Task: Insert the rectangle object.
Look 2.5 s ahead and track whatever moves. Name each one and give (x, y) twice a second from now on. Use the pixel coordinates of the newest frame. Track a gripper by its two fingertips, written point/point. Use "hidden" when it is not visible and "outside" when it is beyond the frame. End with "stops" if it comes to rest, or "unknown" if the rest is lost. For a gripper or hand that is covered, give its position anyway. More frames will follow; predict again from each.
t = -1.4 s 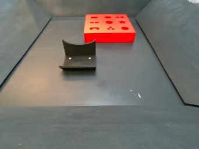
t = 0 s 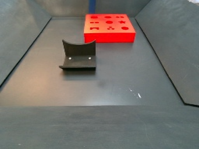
blue rectangular peg: (92, 6) (94, 8) (94, 9) (95, 9) (97, 9) (97, 9)
robot gripper: outside outside outside outside (93, 4)/(101, 5) (93, 8)/(101, 9)

